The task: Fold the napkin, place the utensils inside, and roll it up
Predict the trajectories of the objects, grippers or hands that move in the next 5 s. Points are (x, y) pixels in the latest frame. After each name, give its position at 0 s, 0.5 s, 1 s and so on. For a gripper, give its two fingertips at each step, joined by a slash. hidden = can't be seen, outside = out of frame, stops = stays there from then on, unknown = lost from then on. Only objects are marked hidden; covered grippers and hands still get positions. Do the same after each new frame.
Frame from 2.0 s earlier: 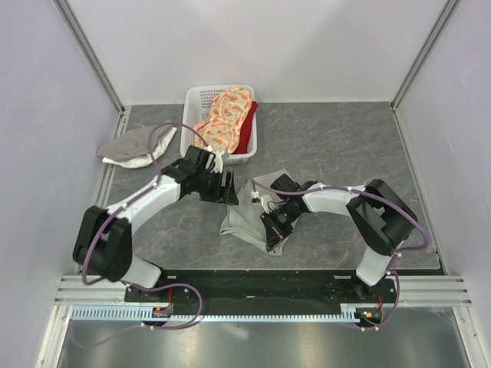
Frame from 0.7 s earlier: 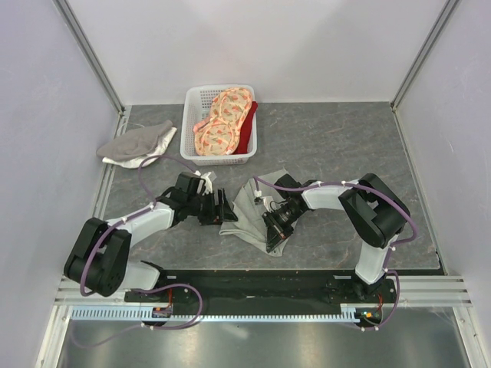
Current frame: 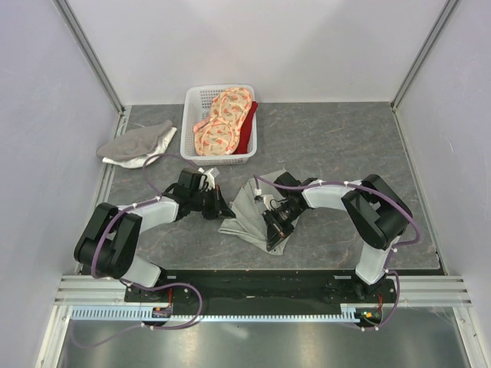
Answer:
grey cloth napkin: (262, 214) (264, 218) (267, 222) (268, 222) (268, 225) (267, 232) stops
robot's left gripper: (234, 216)/(234, 216) (233, 221)/(233, 221) (232, 223)/(232, 223) (232, 223)/(232, 223) (232, 223)/(232, 223) (231, 223)/(231, 223) (222, 221)/(233, 217) (206, 212)/(219, 210) (218, 234)/(218, 234) (226, 227)/(226, 227) (232, 221)/(232, 221)
robot's right gripper: (268, 248)/(268, 248) (250, 235)/(261, 219) (232, 259)/(240, 236) (238, 251)/(241, 243) (241, 239)/(241, 239) (250, 235)/(250, 235) (246, 237)/(246, 237) stops

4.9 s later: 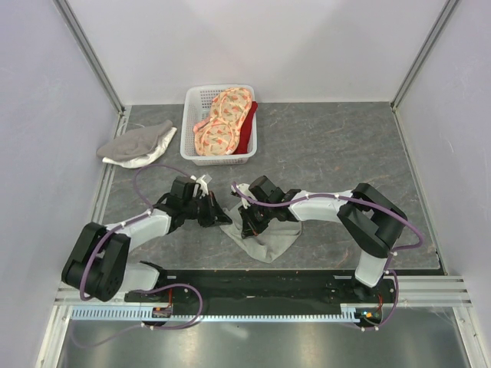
grey cloth napkin: (265, 232) (265, 230) (266, 221) (266, 220) (266, 221) (267, 222) (268, 222) (268, 222) (264, 225) (258, 232) (259, 237)
robot's left gripper: (231, 221)/(231, 221) (234, 225)/(234, 225) (237, 227)/(237, 227) (237, 227)/(237, 227) (238, 229)/(238, 229) (238, 230)/(238, 230) (239, 230)/(239, 230) (239, 230)/(239, 230) (233, 227)/(242, 224) (213, 213)/(228, 209) (215, 227)/(227, 225)
robot's right gripper: (244, 236)/(244, 236) (242, 238)/(246, 234) (247, 238)/(257, 230) (256, 246)/(259, 244) (273, 250)/(273, 250) (269, 252)/(275, 249) (246, 251)/(258, 237) (246, 252)/(255, 240) (246, 246)/(248, 243) (242, 255)/(243, 254) (245, 256)/(245, 255)

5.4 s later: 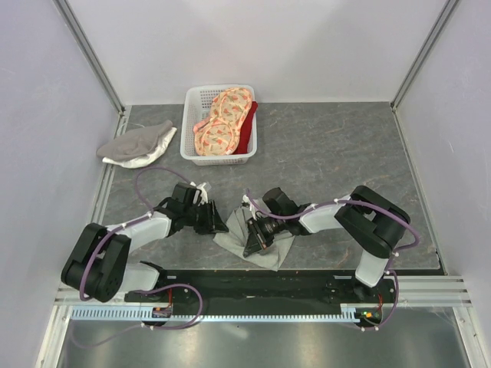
robot's right gripper: (245, 255)/(245, 255) (242, 248)/(250, 238) (238, 259)/(247, 243) (240, 254)/(241, 251) (243, 252)/(244, 250) (245, 251)/(245, 250) (245, 249)/(249, 245) (256, 228)/(272, 222) (276, 244)/(292, 247) (235, 250)/(253, 233) (244, 255)/(255, 236)

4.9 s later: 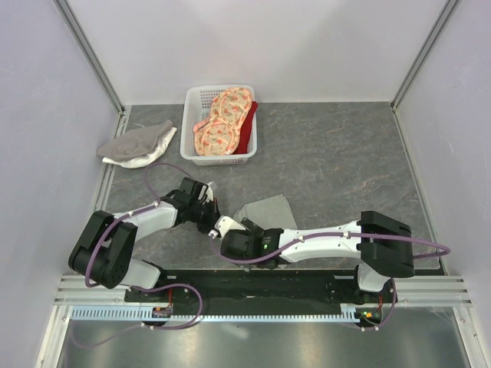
grey cloth napkin: (264, 229) (264, 229) (265, 233) (266, 237) (271, 235) (272, 235) (273, 235) (275, 235) (276, 237) (276, 238) (274, 234)
robot's left gripper: (228, 232)/(228, 232) (228, 232)/(228, 232) (224, 231)/(232, 229) (217, 220)/(228, 218) (226, 220)/(235, 220) (239, 225)/(242, 225) (246, 225)/(246, 225) (247, 226)/(247, 226) (247, 228)/(247, 228) stops
robot's right gripper: (244, 257)/(256, 237) (248, 253)/(256, 239) (251, 248)/(255, 243) (252, 247)/(255, 244) (257, 246)/(259, 245) (258, 244)/(260, 244) (261, 238)/(271, 234) (271, 253)/(287, 244) (281, 259)/(288, 256) (272, 257)/(291, 252) (269, 234)/(289, 232)

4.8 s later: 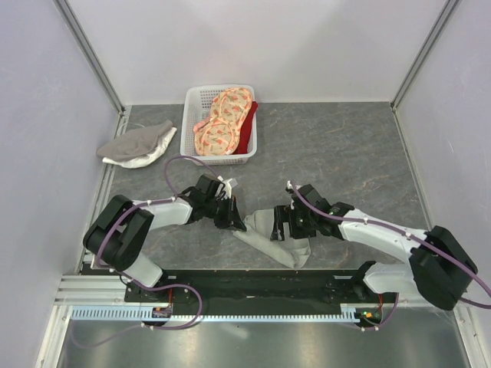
grey cloth napkin: (276, 238) (270, 228) (267, 225) (266, 223) (266, 221) (265, 223) (263, 227) (261, 230) stops
robot's left gripper: (245, 229)/(245, 229) (242, 229)/(242, 229) (240, 228)/(240, 228) (240, 228)/(240, 228) (240, 227)/(240, 227) (235, 226)/(242, 225) (215, 215)/(227, 212) (223, 215)/(232, 215) (226, 223)/(233, 222) (222, 224)/(230, 223) (225, 230)/(229, 229)
robot's right gripper: (271, 239)/(291, 236) (258, 222)/(277, 218) (261, 220)/(280, 213) (254, 245)/(267, 227) (257, 246)/(267, 228) (258, 240)/(262, 232) (254, 245)/(256, 240) stops

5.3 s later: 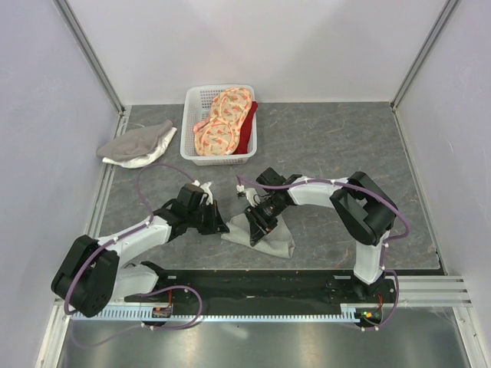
robot's left gripper: (228, 230)/(228, 230) (232, 228)/(232, 228) (234, 230)/(234, 230) (229, 226)/(239, 225) (223, 226)/(234, 225) (227, 228)/(236, 228) (233, 229)/(233, 229) (237, 232)/(237, 232) (238, 233)/(238, 233) (238, 233)/(238, 233) (222, 218)/(232, 216)
robot's right gripper: (252, 244)/(256, 241) (257, 244)/(270, 228) (257, 250)/(267, 234) (256, 243)/(260, 239) (254, 249)/(256, 246) (254, 248)/(256, 247) (255, 248)/(256, 247) (255, 236)/(265, 226) (252, 246)/(260, 231) (256, 247)/(262, 237) (257, 244)/(259, 240)

